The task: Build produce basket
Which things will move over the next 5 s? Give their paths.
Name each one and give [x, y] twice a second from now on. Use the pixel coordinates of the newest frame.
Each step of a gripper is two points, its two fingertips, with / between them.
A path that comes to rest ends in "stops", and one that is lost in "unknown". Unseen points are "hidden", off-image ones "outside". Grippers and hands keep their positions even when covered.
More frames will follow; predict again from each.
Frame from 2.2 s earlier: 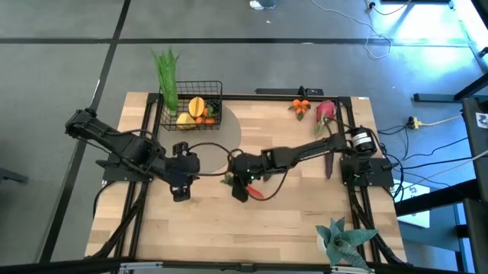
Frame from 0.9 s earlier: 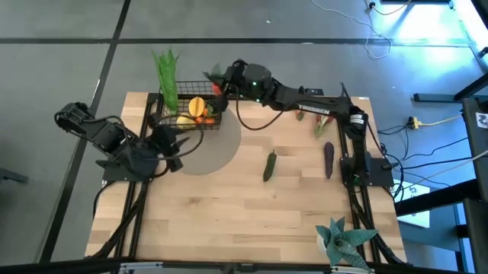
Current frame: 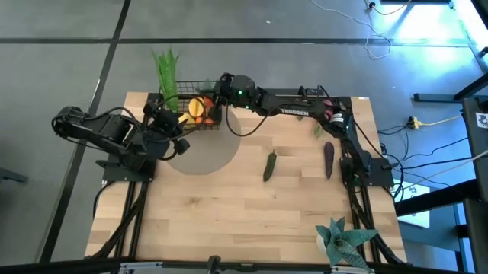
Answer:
orange carrot with green leaves: [209, 100] [208, 110] stops
robot's left gripper: [185, 114]/[189, 119] [185, 113]/[189, 118] [185, 113]/[189, 118] [185, 113]/[189, 118] [185, 113]/[189, 118] [183, 117]/[187, 121] [185, 124]/[188, 128] [187, 135]/[189, 139] [187, 137]/[189, 141] [187, 140]/[189, 144] [192, 141]/[194, 145]
robot's right gripper: [201, 92]/[201, 92] [201, 105]/[201, 105] [203, 108]/[203, 108] [202, 108]/[203, 106] [202, 104]/[204, 98] [207, 95]/[209, 88] [231, 103]/[233, 96] [262, 124]/[265, 117] [265, 142]/[271, 139] [269, 155]/[276, 152] [274, 155]/[280, 151]

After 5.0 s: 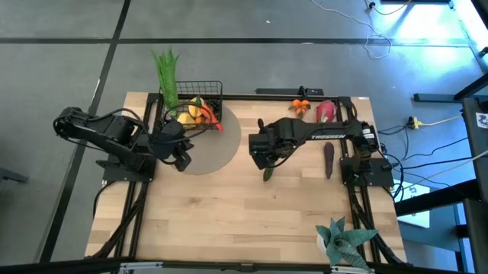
robot's left gripper: [192, 141]/[194, 145] [220, 145]/[223, 148] [255, 157]/[258, 159] [263, 173]/[266, 175] [269, 152]/[272, 154] [270, 143]/[273, 145] [272, 147]/[275, 148] stops
robot's right gripper: [274, 155]/[280, 151] [284, 152]/[290, 148] [306, 137]/[310, 132] [316, 132]/[319, 126] stops

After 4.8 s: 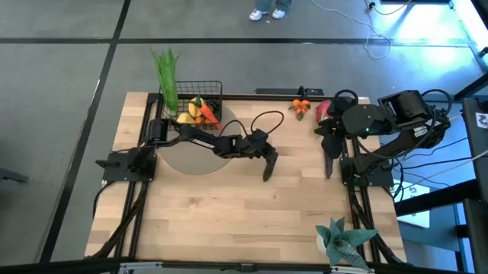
robot's left gripper: [273, 147]/[276, 149] [274, 148]/[276, 150] [275, 148]/[276, 149] [275, 150]/[275, 150] [272, 153]/[272, 153] [271, 163]/[272, 166] [270, 171]/[271, 175] [265, 172]/[267, 175] [262, 162]/[263, 166] [260, 167]/[262, 171] [263, 164]/[267, 171]
robot's right gripper: [315, 132]/[319, 125] [315, 132]/[319, 125] [315, 132]/[319, 125] [315, 132]/[319, 125] [315, 132]/[319, 125] [315, 132]/[318, 125] [315, 136]/[318, 129] [317, 148]/[318, 140] stops

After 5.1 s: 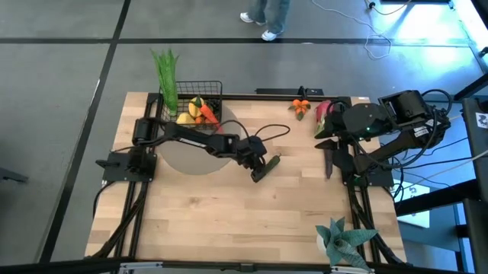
dark green cucumber: [268, 167] [268, 167] [270, 167] [267, 166] [264, 165] [260, 159] [233, 130] [208, 107] [191, 95] [187, 95] [188, 100]
robot's left gripper: [263, 164]/[267, 172] [264, 163]/[268, 172] [265, 169]/[269, 177] [264, 167]/[267, 172] [262, 171]/[263, 173] [253, 164]/[254, 166] [232, 136]/[234, 138] [206, 115]/[208, 116] [192, 100]/[195, 101] [185, 94]/[187, 95] [186, 96]/[189, 97]
robot's right gripper: [316, 147]/[316, 139] [315, 147]/[316, 139] [315, 147]/[315, 139] [315, 147]/[315, 139] [315, 147]/[315, 139] [314, 147]/[315, 139] [312, 146]/[312, 138] [309, 135]/[311, 127] [309, 132]/[311, 123] stops

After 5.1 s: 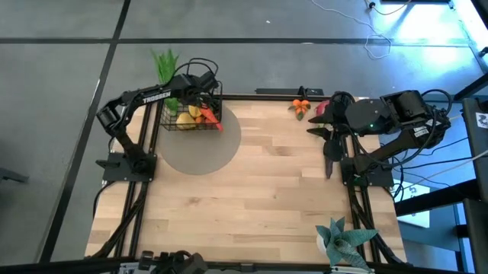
robot's left gripper: [187, 97]/[189, 97] [187, 97]/[189, 98] [186, 97]/[189, 99] [184, 97]/[188, 100] [184, 98]/[188, 101] [192, 102]/[197, 104] [208, 134]/[212, 137] [207, 148]/[211, 152] [203, 146]/[206, 151] [204, 139]/[207, 144] [204, 136]/[207, 140]
robot's right gripper: [307, 131]/[309, 123] [307, 131]/[309, 123] [307, 131]/[309, 123] [307, 131]/[309, 123] [307, 131]/[309, 123] [308, 131]/[309, 123] [312, 128]/[315, 121] [314, 122]/[320, 119] [313, 139]/[320, 139] [312, 133]/[318, 134] [310, 127]/[316, 128]

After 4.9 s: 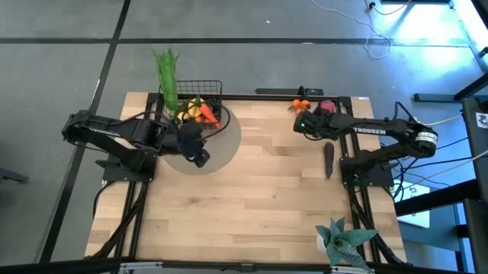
pink dragon fruit: [325, 116] [325, 116] [325, 116] [323, 116] [309, 123] [277, 121] [246, 116] [239, 92] [221, 87] [206, 86] [202, 87]
robot's left gripper: [204, 137]/[207, 141] [204, 135]/[207, 139] [204, 135]/[207, 139] [204, 135]/[207, 139] [204, 135]/[207, 139] [204, 135]/[207, 139] [201, 130]/[204, 135] [194, 122]/[197, 126] stops
robot's right gripper: [309, 127]/[315, 129] [313, 125]/[319, 127] [312, 130]/[317, 131] [311, 129]/[312, 129] [293, 136]/[293, 136] [263, 140]/[263, 140] [247, 117]/[247, 117] [232, 89]/[232, 89] [219, 84]/[219, 84] [201, 84]/[201, 84] [199, 84]/[199, 84]

